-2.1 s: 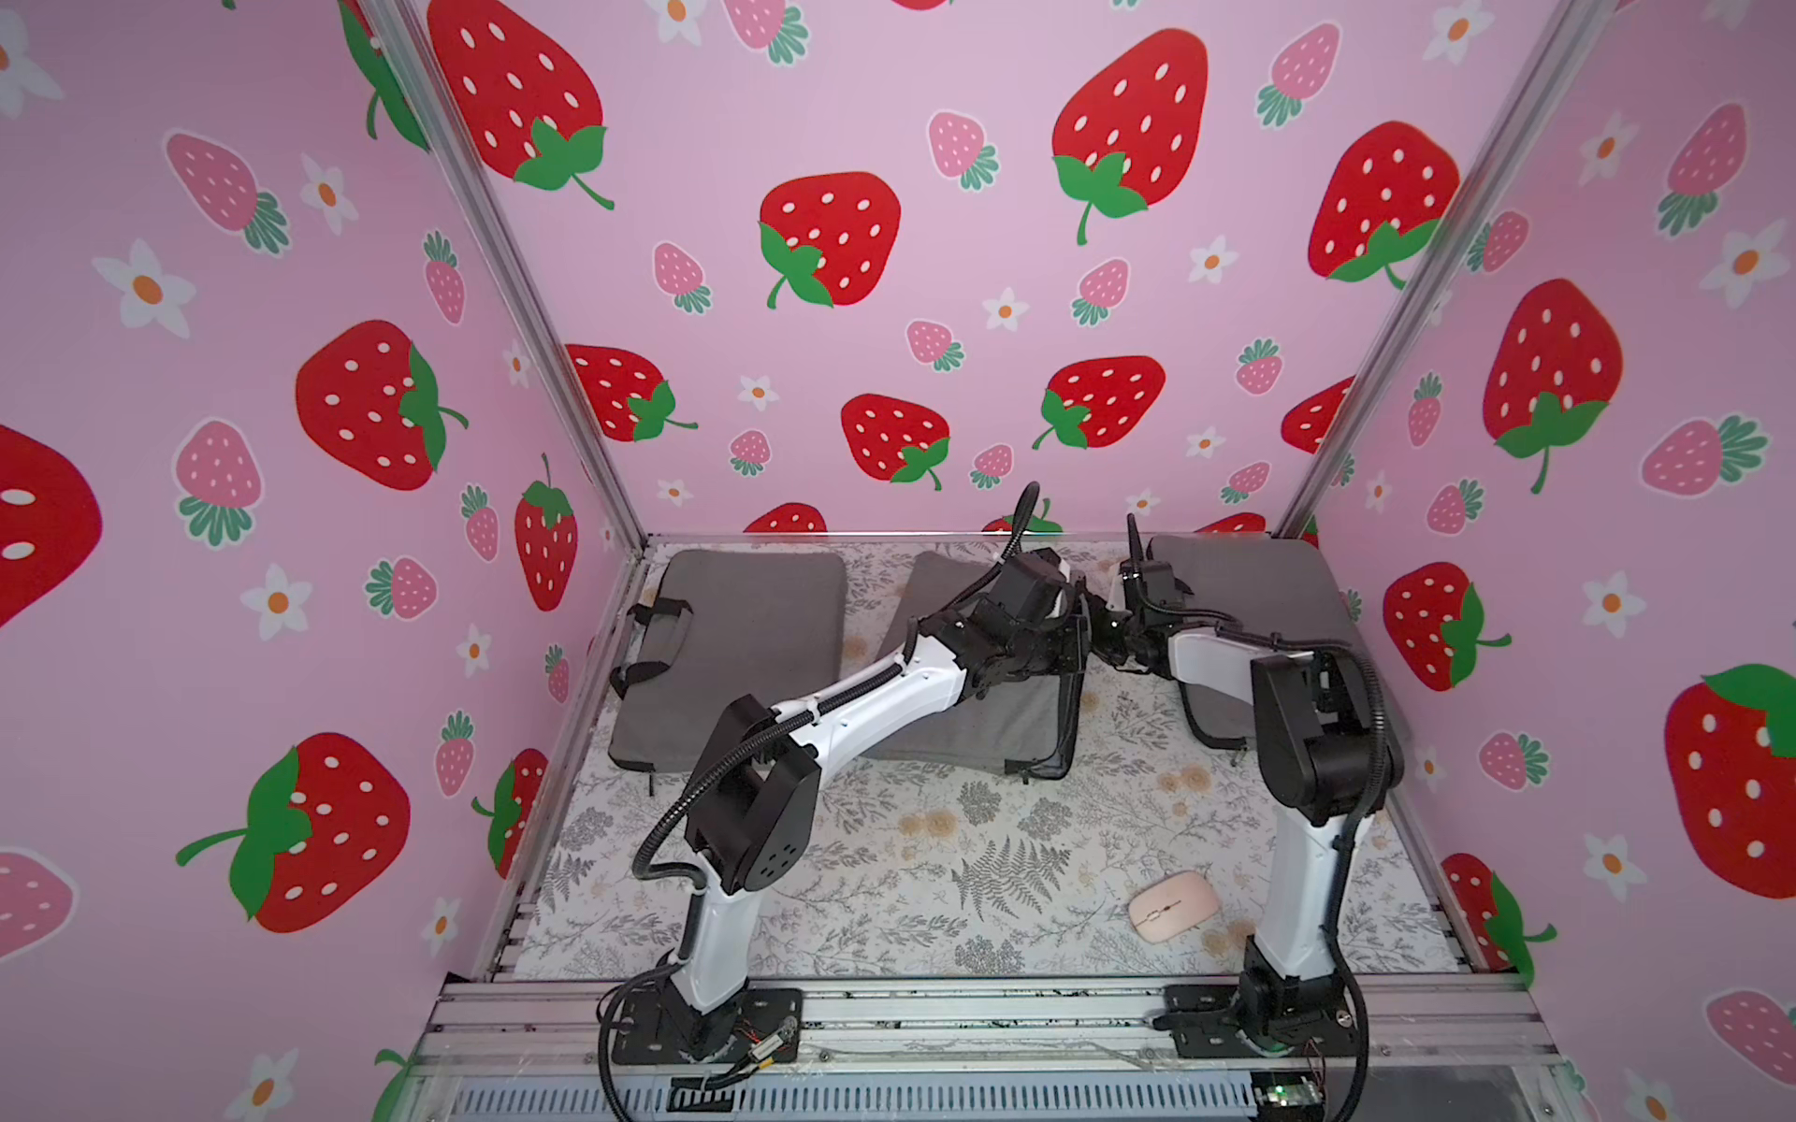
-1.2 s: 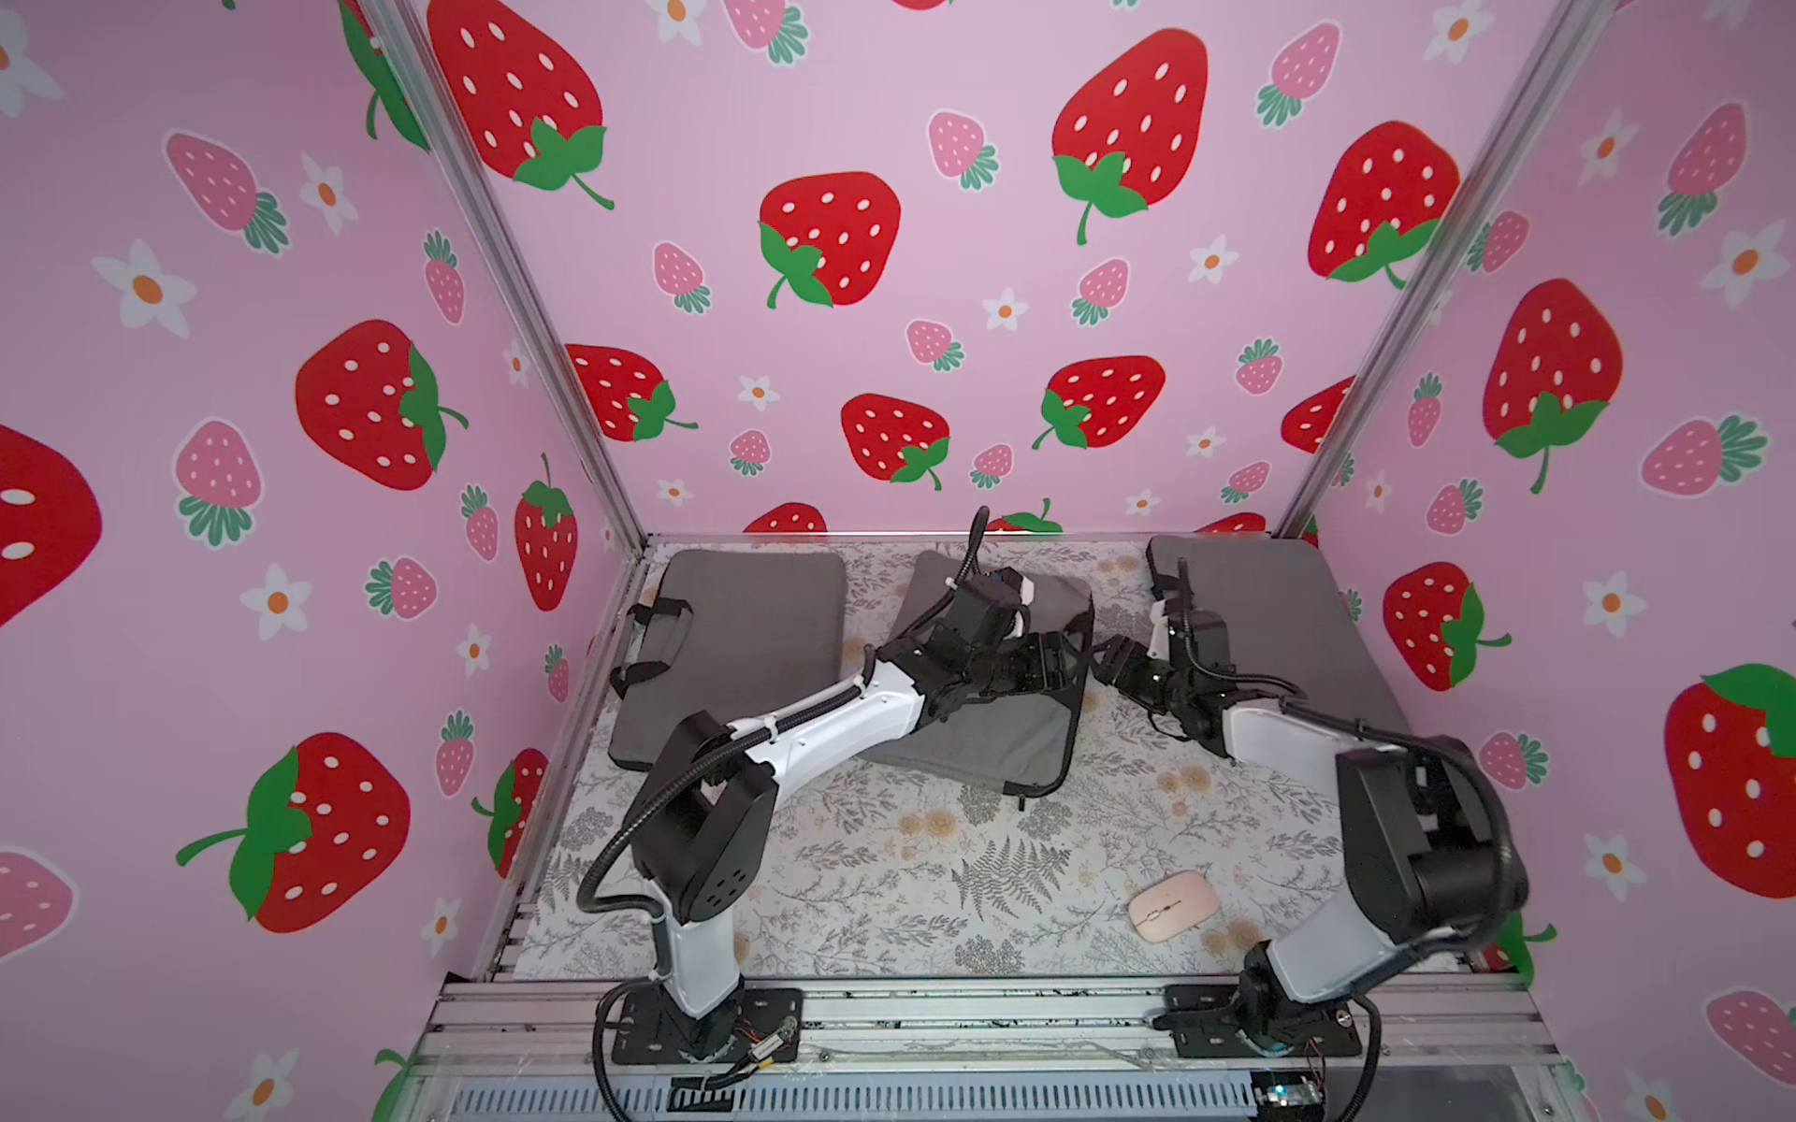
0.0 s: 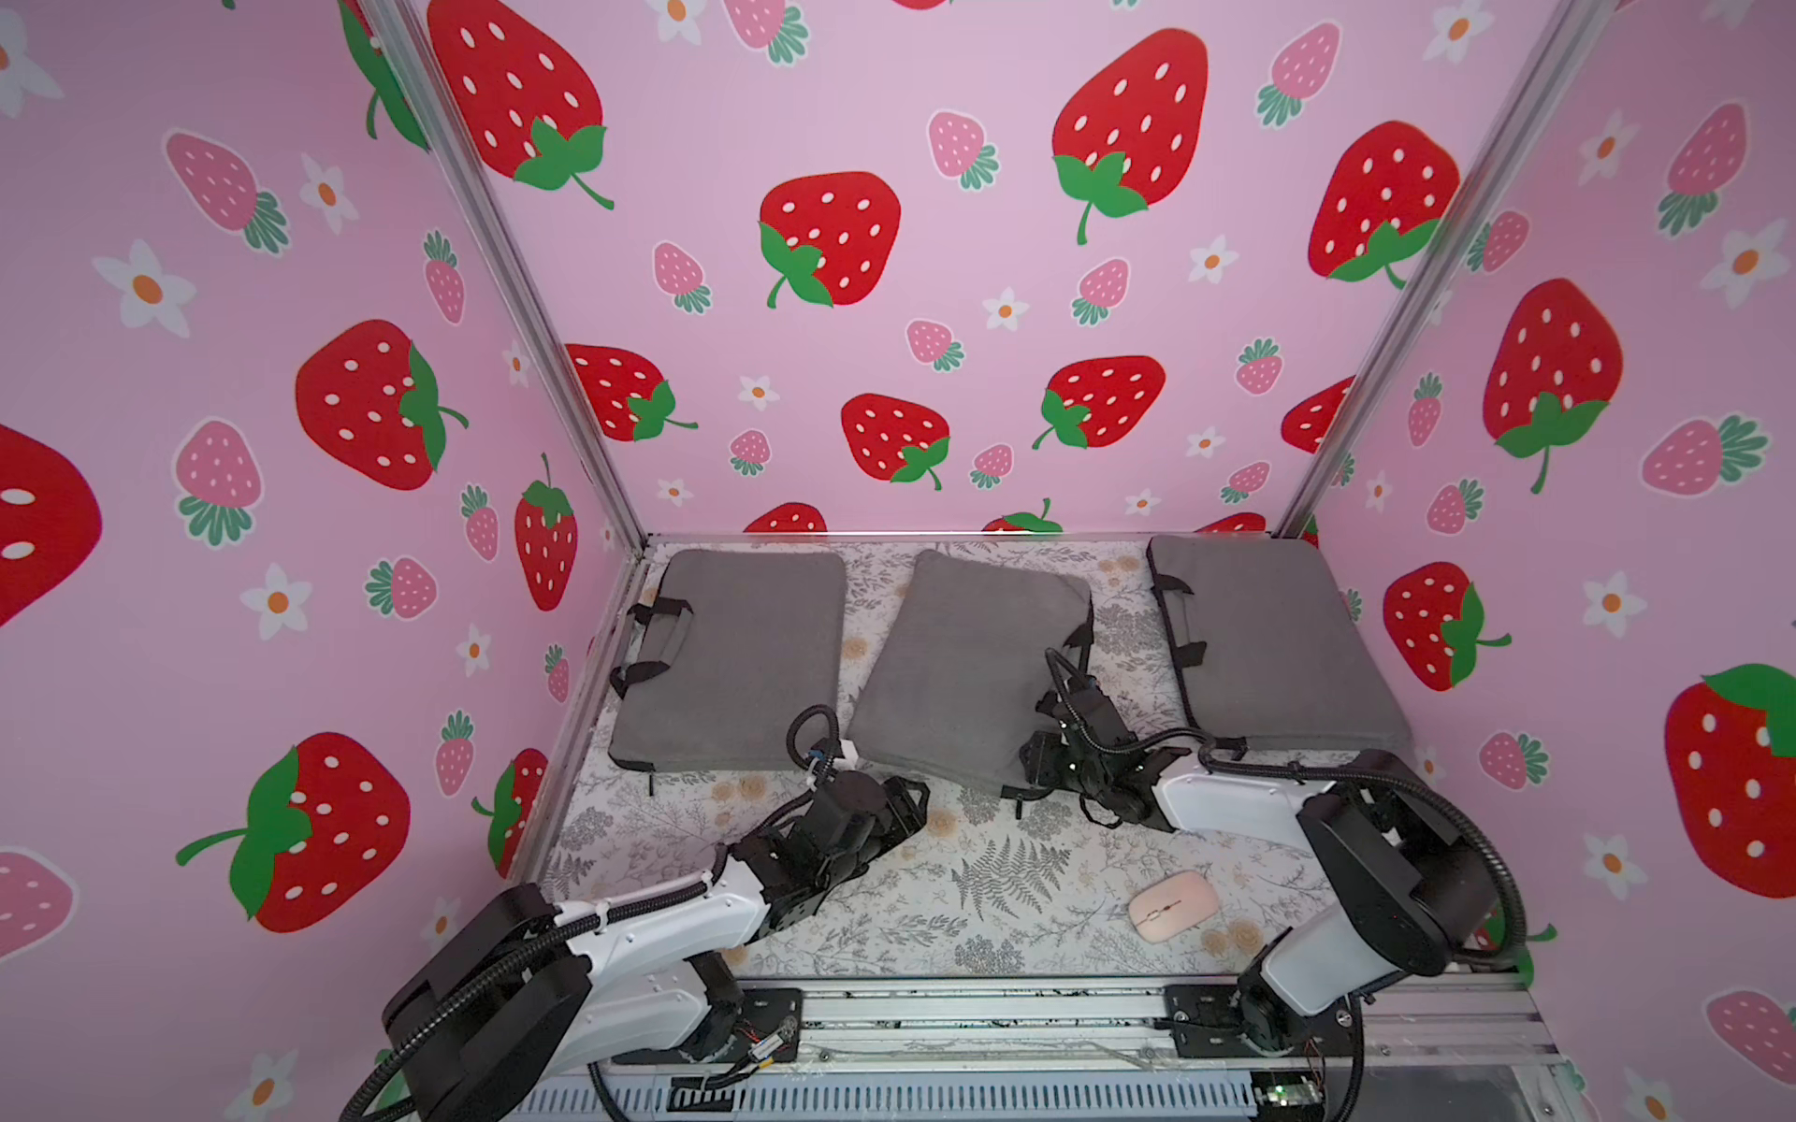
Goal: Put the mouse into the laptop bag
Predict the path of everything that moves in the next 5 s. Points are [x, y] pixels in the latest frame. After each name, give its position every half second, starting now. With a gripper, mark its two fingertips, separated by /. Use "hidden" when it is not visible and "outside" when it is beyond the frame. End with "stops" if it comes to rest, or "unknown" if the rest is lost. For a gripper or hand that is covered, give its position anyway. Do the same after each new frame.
robot's left gripper: [892, 813]/[926, 790] [883, 808]/[918, 784] [877, 810]/[911, 786] [876, 813]/[911, 789] [876, 817]/[911, 792] [876, 817]/[911, 792] [876, 819]/[913, 794] [904, 798]/[940, 771] [939, 760]/[940, 759] [942, 744]/[943, 743] [941, 708]/[946, 704]
robot's right gripper: [1021, 751]/[1051, 757] [1000, 741]/[1035, 743] [985, 800]/[1024, 791] [991, 807]/[1025, 800] [985, 798]/[1014, 793] [989, 791]/[1005, 789] [995, 789]/[997, 789] [980, 807]/[981, 806] [987, 815]/[989, 815] [1045, 793]/[1046, 793] [1019, 789]/[1020, 789]

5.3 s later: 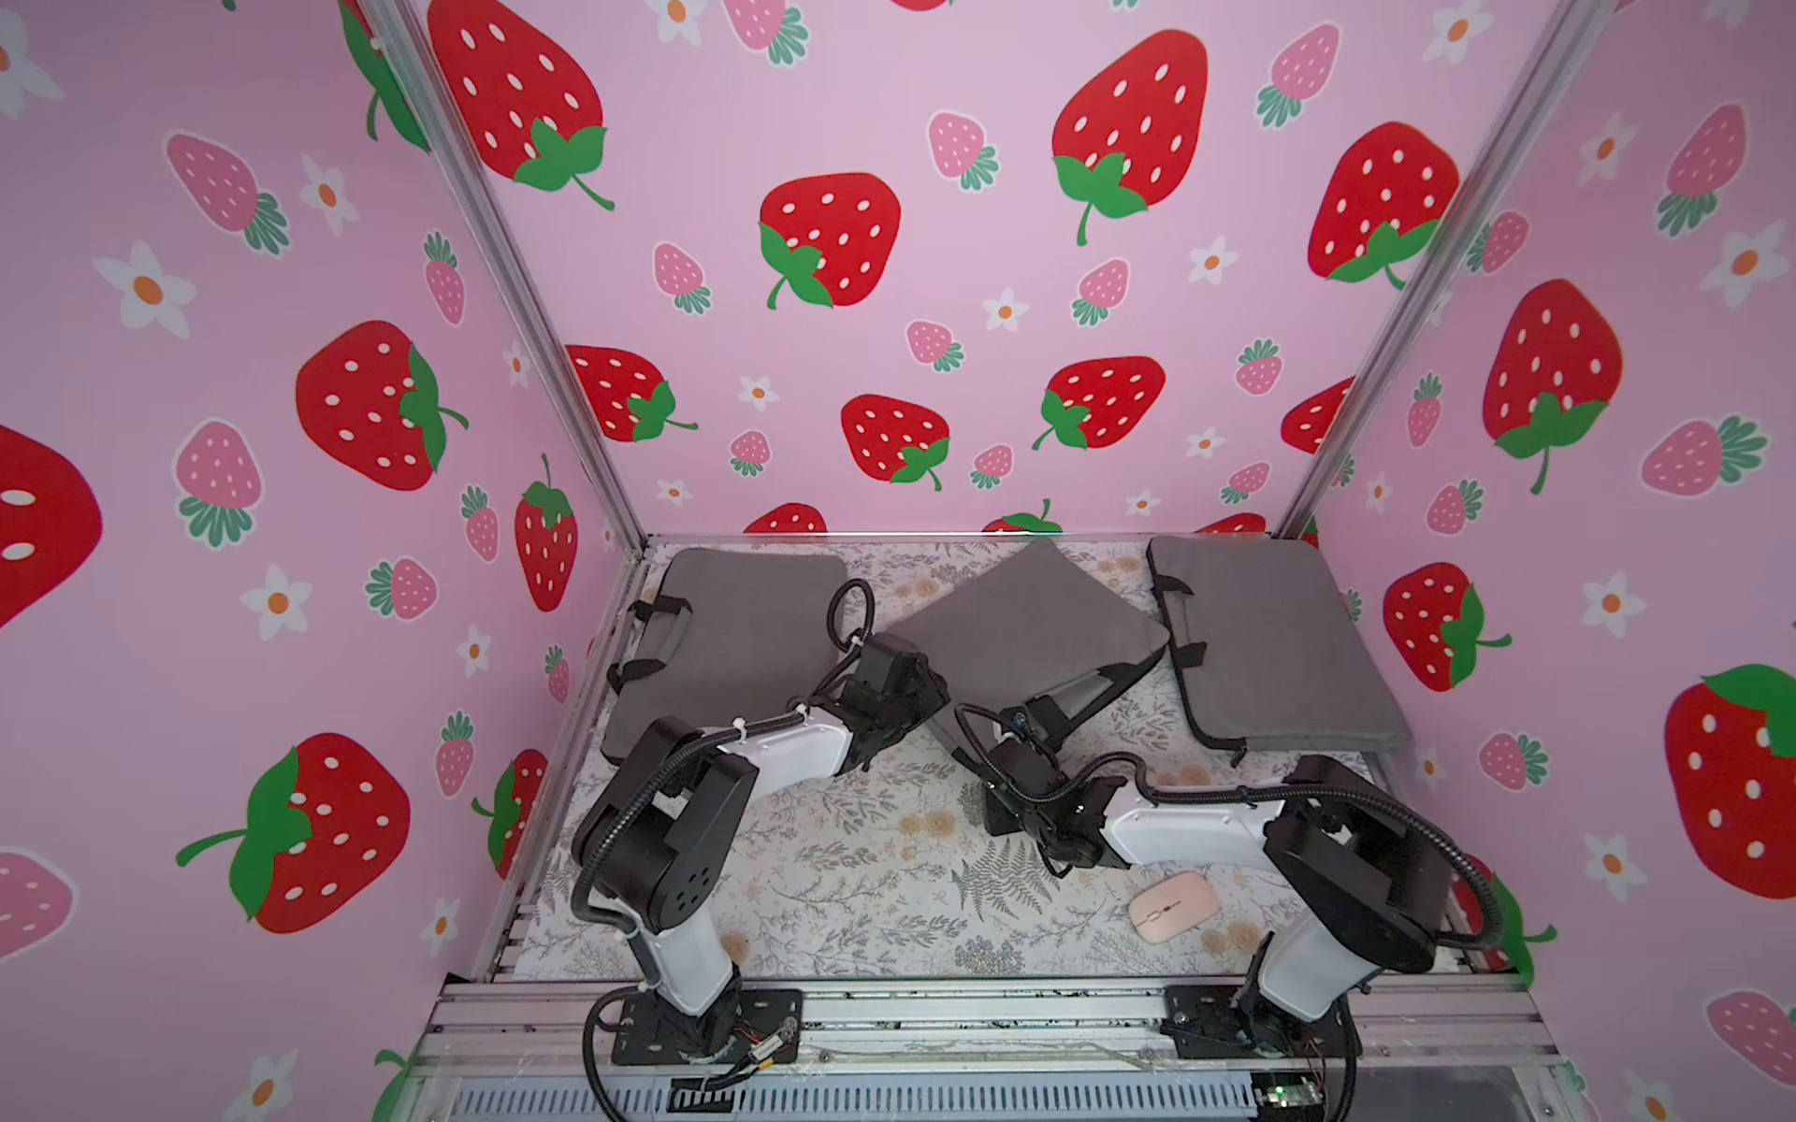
grey laptop bag with black handles: [1016, 640] [1014, 642] [1011, 646] [1007, 651] [1002, 657] [996, 662] [1029, 646] [1011, 650] [994, 660] stops
robot's left gripper: [916, 706]/[945, 683] [928, 780]/[955, 757] [933, 774]/[952, 753] [939, 747]/[940, 746] [918, 742]/[919, 741] [880, 711]/[881, 710] [888, 648]/[900, 630] [910, 711]/[934, 681] [940, 781]/[967, 756] [976, 762]/[977, 761] [969, 759]/[970, 758]
robot's right gripper: [997, 785]/[998, 785] [968, 781]/[969, 781] [955, 788]/[956, 787] [964, 783]/[965, 783] [1061, 753]/[1062, 753] [1135, 768]/[1136, 769] [1142, 771]/[1143, 772] [1066, 791]/[1067, 791] [986, 817]/[987, 817] [985, 822]/[985, 822] [1019, 823]/[1020, 823]

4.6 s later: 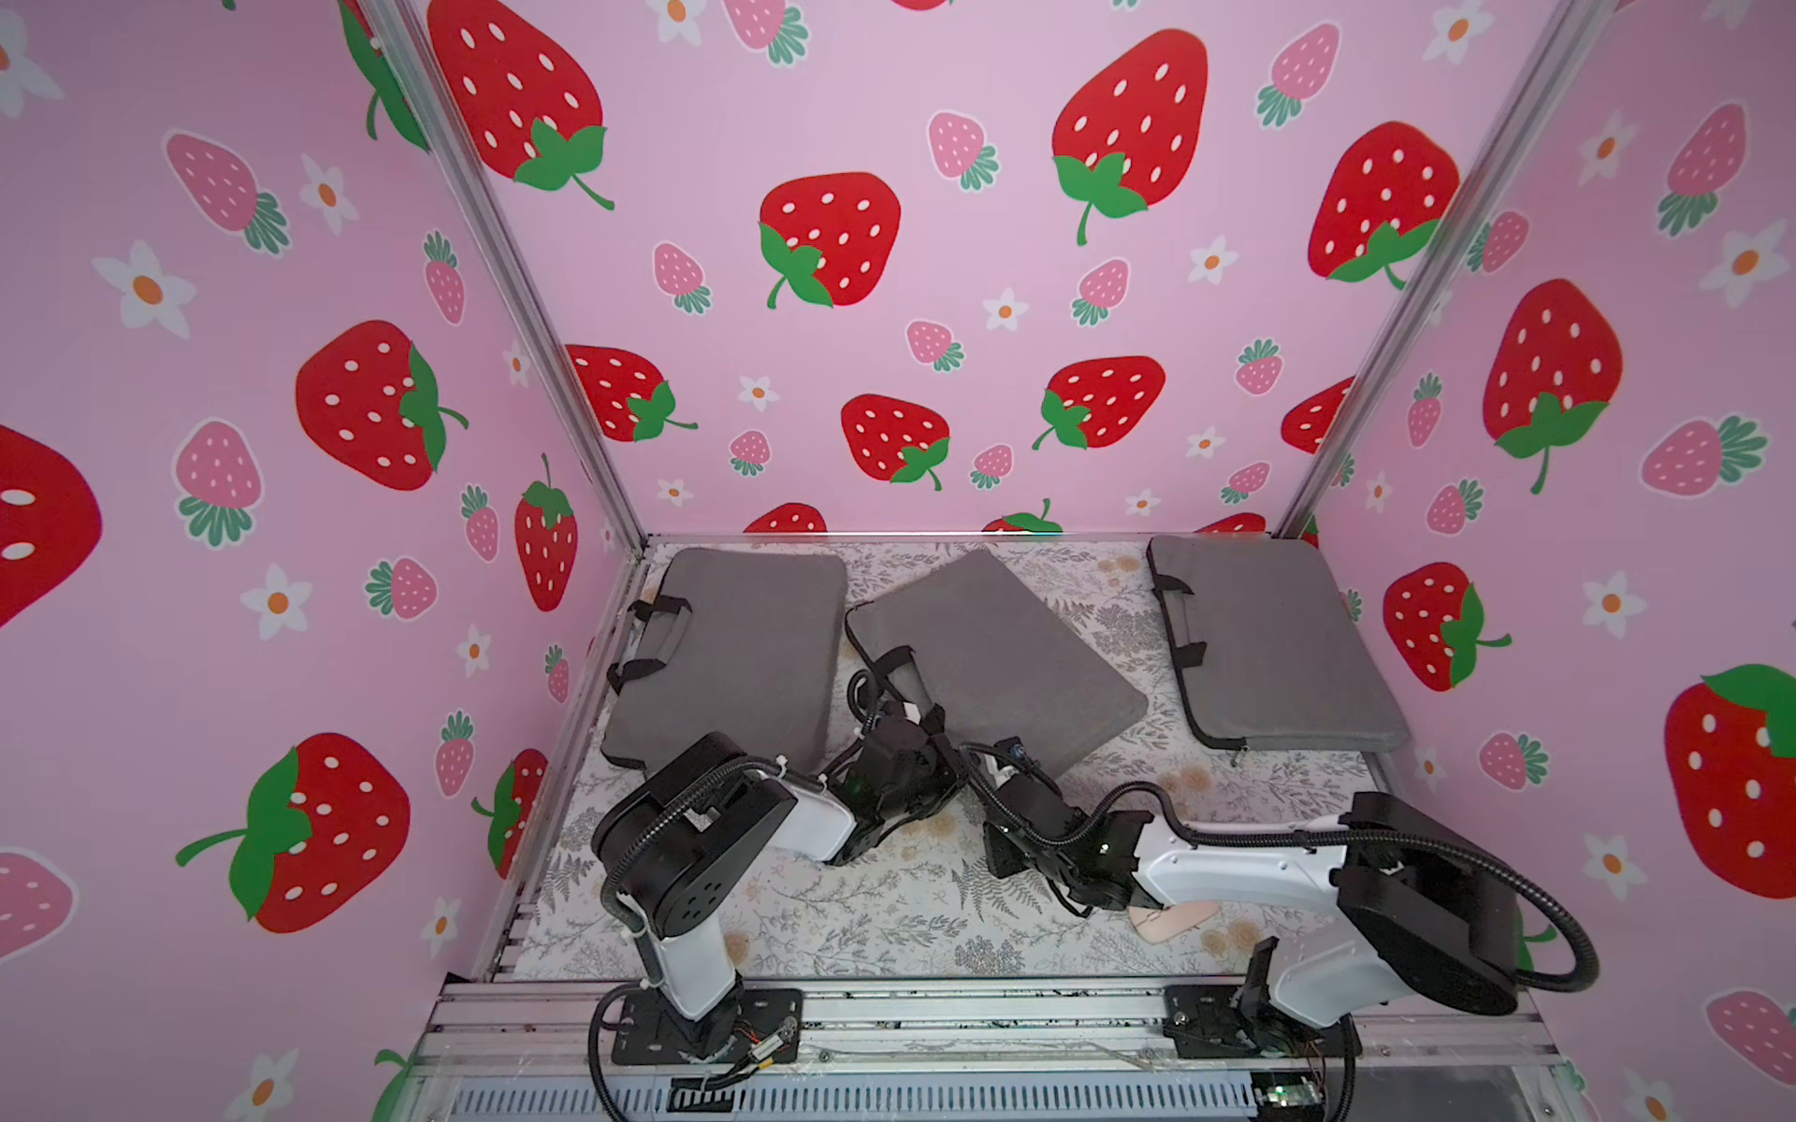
grey laptop bag with black handles: [993, 662] [991, 668] [979, 668] [967, 669] [956, 670] [948, 663] [944, 653] [929, 649] stops
robot's left gripper: [974, 761]/[976, 760] [967, 759]/[968, 758] [957, 756]/[958, 755] [897, 759]/[912, 746] [875, 791]/[900, 772] [899, 777]/[920, 760] [845, 759]/[874, 736] [819, 742]/[851, 719] [846, 751]/[874, 732] [1011, 708]/[1041, 697] [1151, 693]/[1178, 682]
robot's right gripper: [989, 824]/[990, 824] [1029, 815]/[1031, 815] [1043, 805]/[1063, 804] [1077, 763]/[1132, 770] [1062, 712]/[1111, 720] [1064, 711]/[1089, 715] [1039, 733]/[1064, 735] [995, 755]/[1019, 753] [1079, 703]/[1116, 707] [1223, 748]/[1258, 771] [1224, 761]/[1258, 786]

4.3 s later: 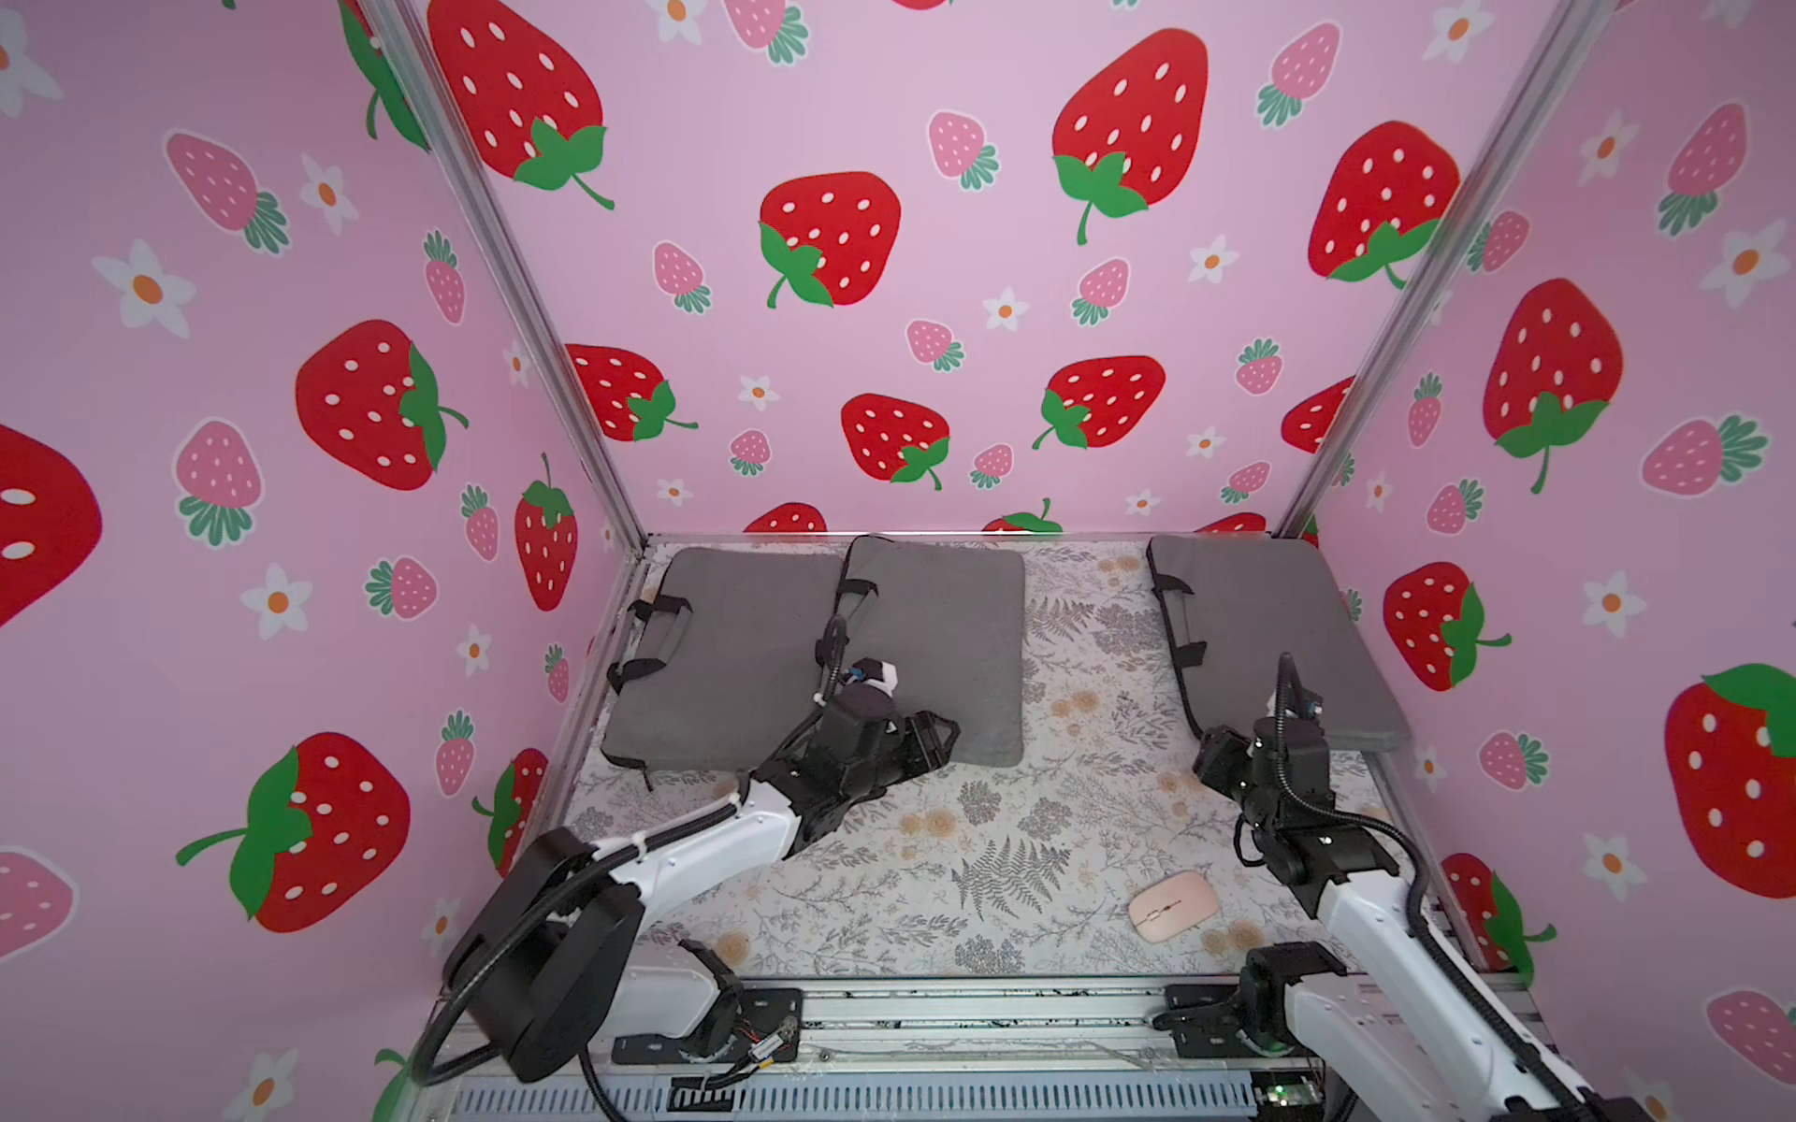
grey laptop bag with black handles: [1269, 640] [1269, 640] [1269, 640] [1269, 640] [1237, 643] [1182, 649] [1171, 650] [1172, 649] [1175, 649] [1182, 650] [1193, 656]
robot's left gripper: [926, 741]/[957, 729] [1108, 698]/[1135, 687] [1187, 706]/[1213, 695] [1201, 719]/[1223, 705] [1179, 714]/[1180, 713] [1105, 721]/[1106, 720] [1092, 728]/[1100, 721] [1090, 732]/[1101, 722] [1090, 732]/[1101, 722] [1099, 727]/[1109, 718] [1142, 743]/[1143, 741]
robot's right gripper: [1205, 732]/[1241, 752] [1224, 755]/[1258, 780] [1225, 765]/[1258, 790] [1228, 767]/[1263, 793] [1221, 769]/[1258, 795] [1174, 766]/[1205, 784] [1122, 760]/[1152, 771] [1106, 762]/[1129, 768] [1113, 753]/[1125, 757] [1127, 764]/[1128, 764] [1120, 778]/[1121, 778]

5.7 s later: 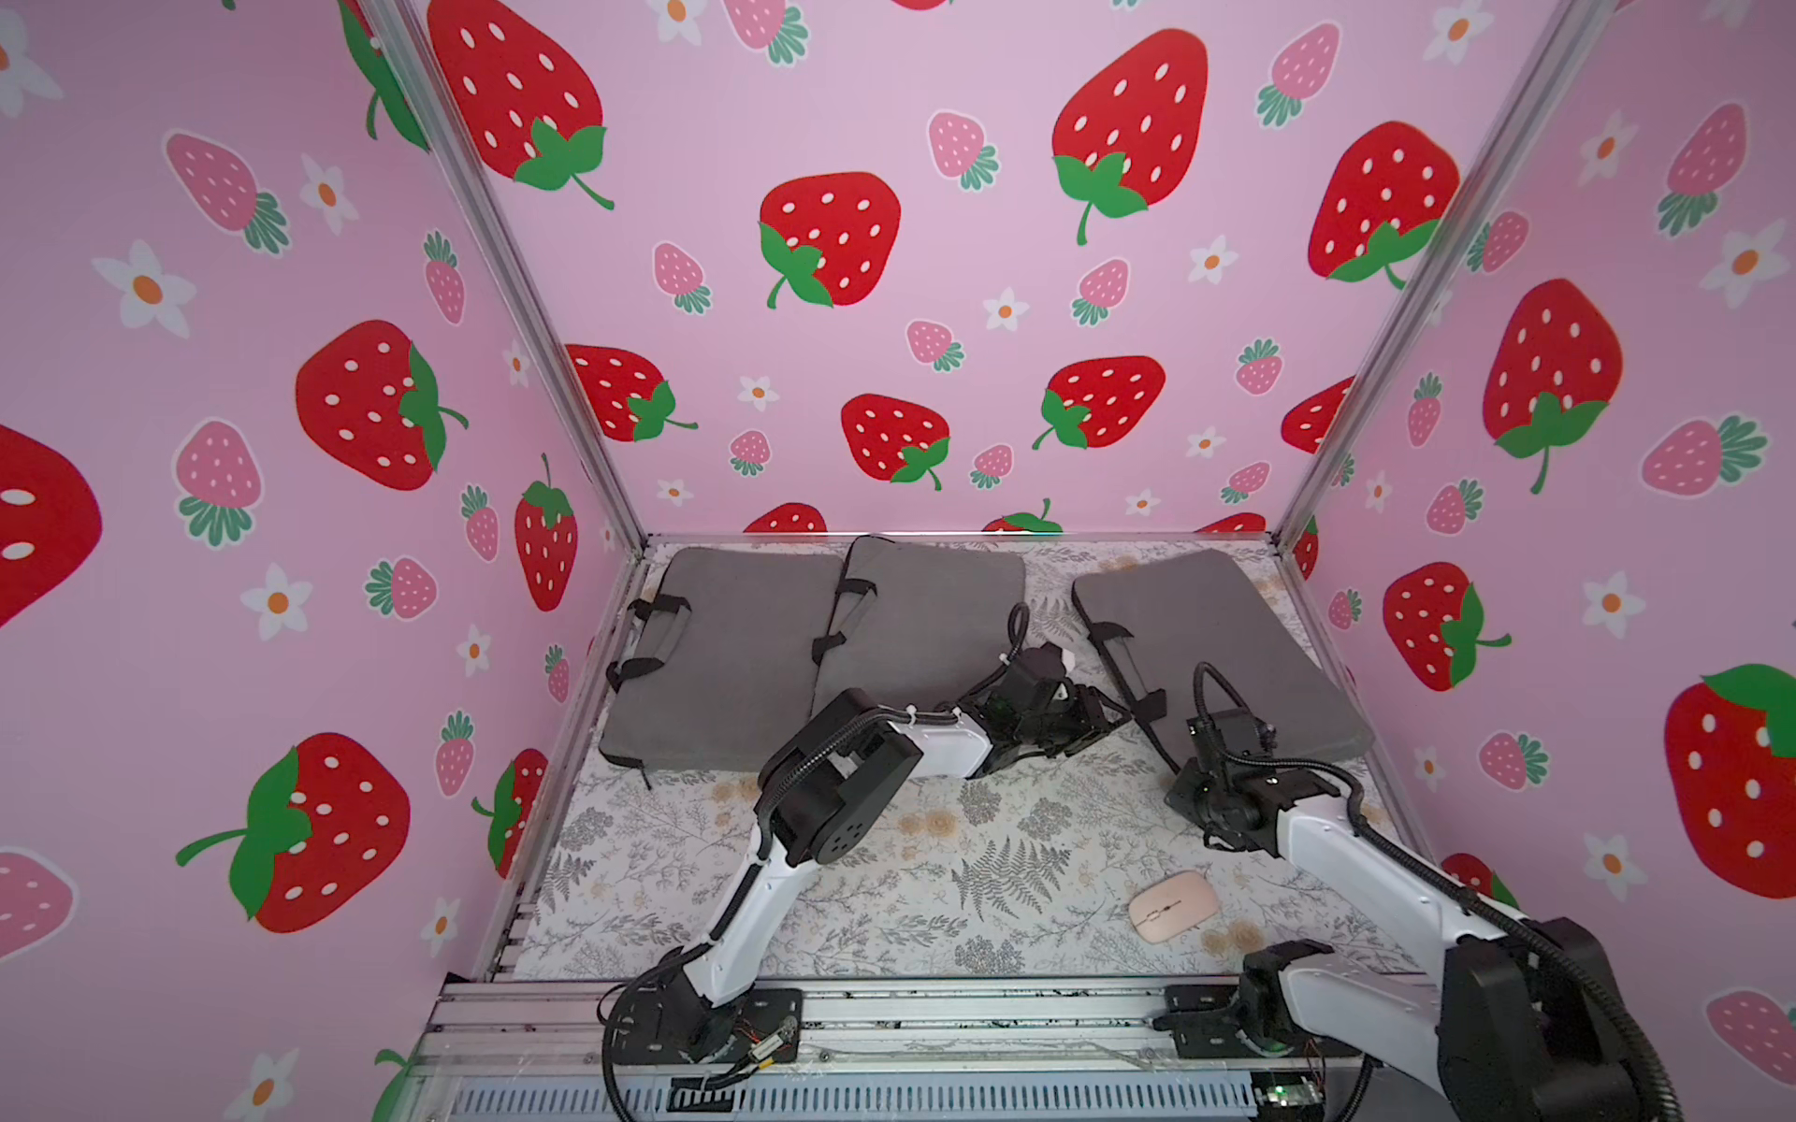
grey laptop bag with black handles: [1218, 659] [1226, 679] [1229, 687] [1229, 687] [1209, 682] [1215, 684] [1220, 693] [1211, 694] [1184, 685] [1175, 681] [1166, 677]
robot's left gripper: [1113, 729]/[1132, 717] [1087, 696]/[1106, 683] [1089, 673]/[1108, 660] [1108, 664]/[1108, 663] [1086, 673]/[1087, 672] [1103, 689]/[1104, 688] [1105, 691]/[1105, 690] [1111, 706]/[1111, 705] [1084, 738]/[1098, 729] [1092, 733]/[1117, 718] [1056, 712]/[1074, 697]
robot's right gripper: [1196, 801]/[1197, 802] [1253, 833]/[1254, 834] [1258, 839]/[1259, 840] [1236, 835]/[1237, 836] [1202, 831]/[1203, 832] [1273, 819]/[1274, 820] [1232, 839]/[1233, 840] [1267, 828]/[1267, 829] [1252, 765]/[1253, 766] [1267, 787]/[1268, 788] [1279, 797]/[1280, 798]

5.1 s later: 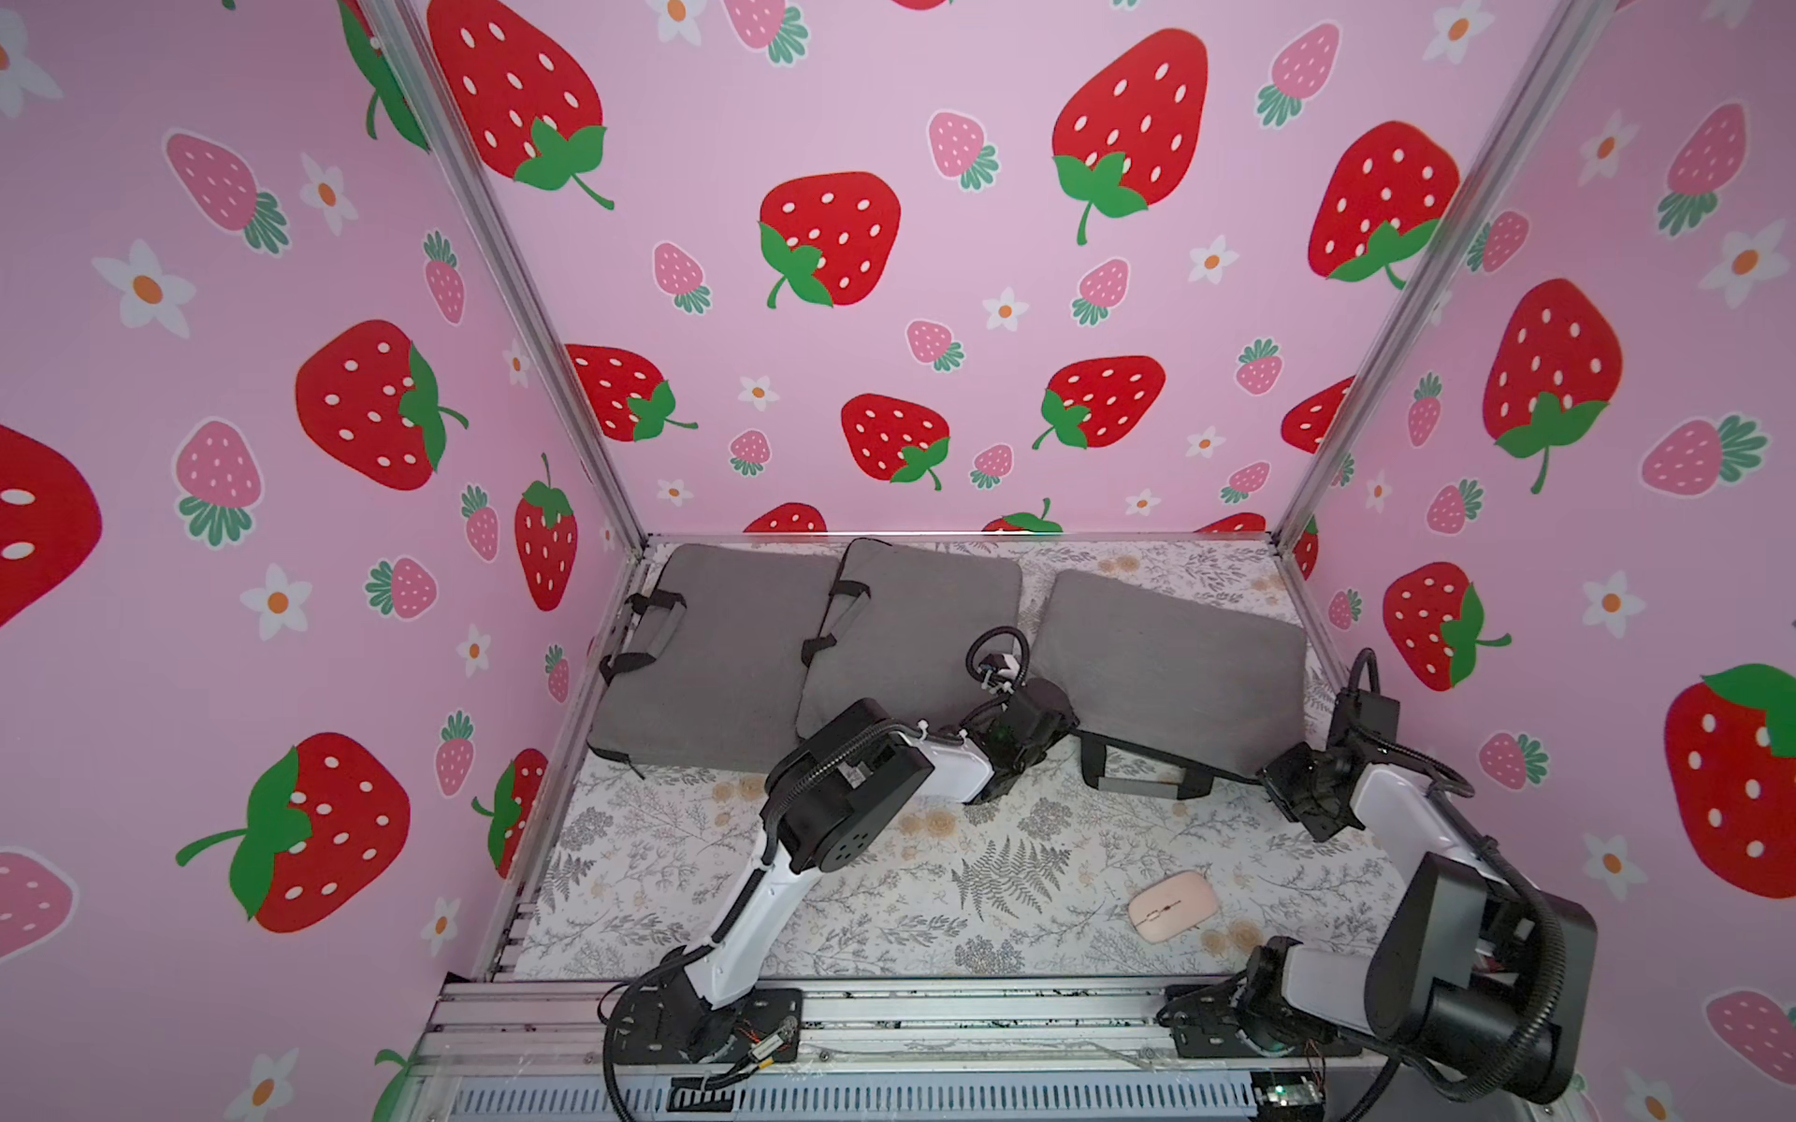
robot's left gripper: [1066, 704]/[1068, 703] [1056, 698]/[1059, 695] [1057, 724]/[1075, 710] [1074, 773]/[1097, 758] [1099, 770]/[1117, 758] [1119, 749]/[1119, 749] [1109, 698]/[1124, 686] [1094, 695]/[1109, 683] [1047, 663]/[1070, 654] [1015, 722]/[1037, 718] [1045, 732]/[1046, 732]
robot's right gripper: [1276, 796]/[1277, 797] [1225, 785]/[1226, 786] [1268, 820]/[1269, 821] [1265, 757]/[1265, 758] [1263, 772]/[1263, 773] [1256, 794]/[1257, 795] [1252, 797]/[1253, 798] [1249, 799]/[1250, 800] [1289, 805]/[1290, 806] [1304, 796]/[1305, 797] [1310, 814]/[1311, 815]

